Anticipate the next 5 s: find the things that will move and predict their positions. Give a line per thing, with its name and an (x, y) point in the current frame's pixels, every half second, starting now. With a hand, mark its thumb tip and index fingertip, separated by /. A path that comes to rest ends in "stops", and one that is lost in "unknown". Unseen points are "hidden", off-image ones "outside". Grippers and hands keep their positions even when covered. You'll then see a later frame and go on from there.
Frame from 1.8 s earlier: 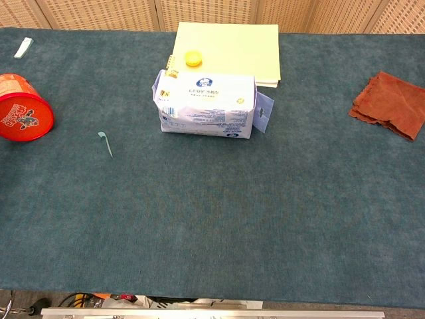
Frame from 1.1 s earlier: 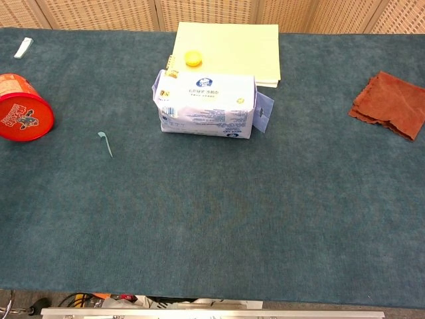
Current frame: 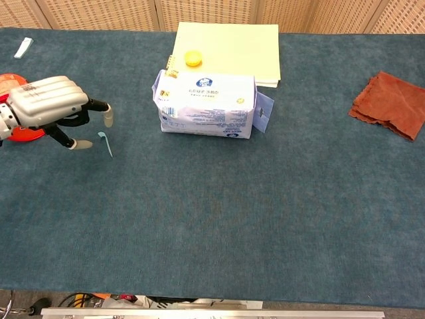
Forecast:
left robot hand: (92, 144)/(109, 126) (106, 150)/(118, 138) (114, 155)/(124, 145) (111, 154)/(121, 144) (109, 152)/(119, 142) (108, 150)/(120, 140) (103, 152)/(115, 141) (104, 153)/(113, 144) (108, 153)/(113, 146) (113, 152)/(113, 148) (117, 151)/(115, 148)

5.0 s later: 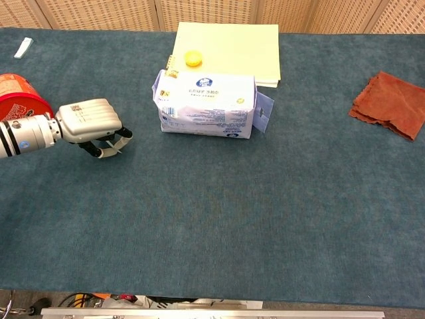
small teal plastic pick: (110, 144) (105, 138) (97, 114) (141, 94) (168, 89) (182, 90) (188, 91) stops
left robot hand: (117, 151)/(115, 148) (113, 143)/(111, 140) (106, 121)/(104, 116) (152, 103)/(149, 99) (178, 98)/(176, 94) (191, 99)/(189, 95) (196, 97)/(199, 93) (192, 89)/(204, 82) (164, 71)/(179, 57) (88, 58)/(101, 32) (27, 58)/(37, 27)

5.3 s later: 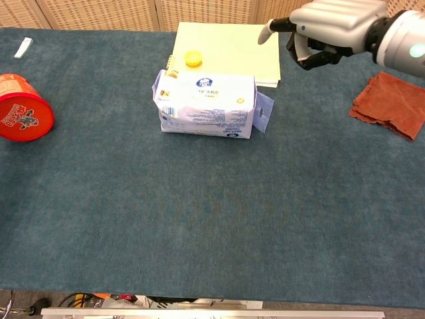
right robot hand: (299, 34)/(260, 43) (248, 58)/(215, 65) (224, 70)/(195, 79) (214, 74)/(188, 83) (209, 75)/(184, 85) (209, 75)/(185, 86) (208, 73)/(184, 84) (207, 70)/(183, 81) (205, 71)/(181, 80) (203, 73)/(180, 83) (204, 74)/(181, 85)

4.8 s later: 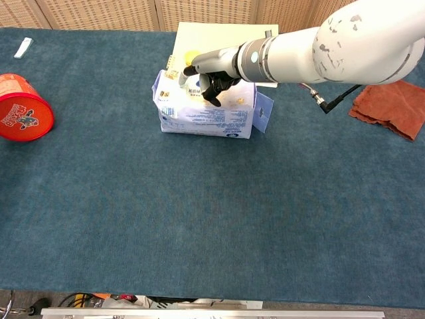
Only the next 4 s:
right robot hand: (203, 74)/(181, 85) (205, 73)/(182, 84) (206, 75)/(183, 85) (206, 73)/(184, 83) (203, 73)/(181, 84) (211, 69)/(188, 78) (269, 43)/(237, 47) (372, 31)/(343, 28) outside

